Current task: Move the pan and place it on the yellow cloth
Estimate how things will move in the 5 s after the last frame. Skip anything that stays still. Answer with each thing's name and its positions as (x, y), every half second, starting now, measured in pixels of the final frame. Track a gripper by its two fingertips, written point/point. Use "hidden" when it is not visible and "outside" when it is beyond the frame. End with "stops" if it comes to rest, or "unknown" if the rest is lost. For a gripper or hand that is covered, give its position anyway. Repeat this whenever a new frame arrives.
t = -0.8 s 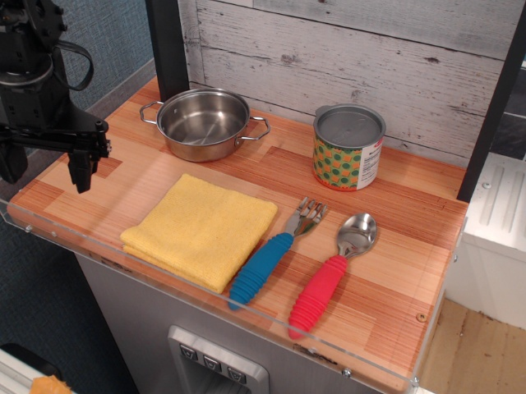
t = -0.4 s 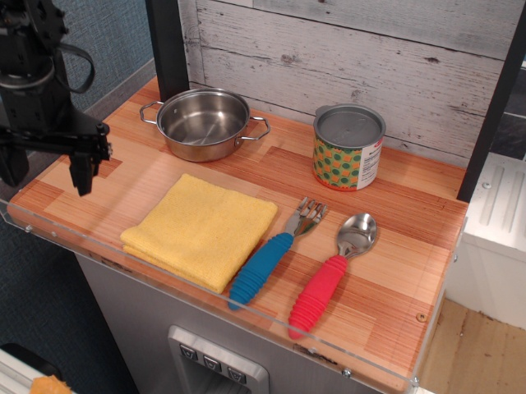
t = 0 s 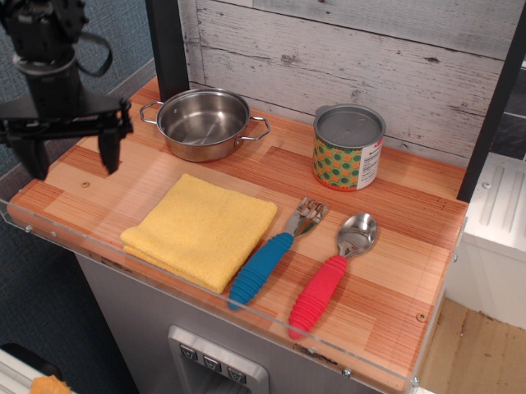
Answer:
small steel pan: (204, 125) (204, 125) (204, 125) (203, 124) (201, 120) (199, 116) (197, 124) (198, 149) (198, 175) (200, 191) (202, 203)
black robot gripper: (40, 179)/(111, 173) (80, 171)/(143, 159) (121, 163)/(174, 146) (153, 156)/(197, 135) (154, 151)/(186, 136) (155, 146)/(174, 137) (154, 150)/(165, 146) (150, 169)/(161, 167) (146, 188)/(156, 189) (146, 200)/(156, 203) (148, 209)/(159, 213)

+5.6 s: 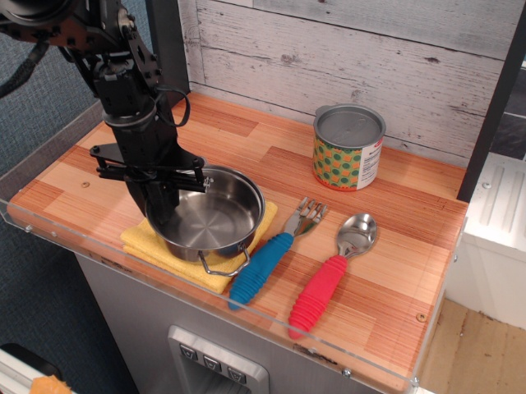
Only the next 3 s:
black robot gripper: (150, 219)/(163, 224) (136, 214)/(174, 221) (128, 186)/(182, 193) (128, 144)/(189, 151) (144, 116)/(205, 123) (168, 104)/(230, 109) (221, 100)/(282, 107)

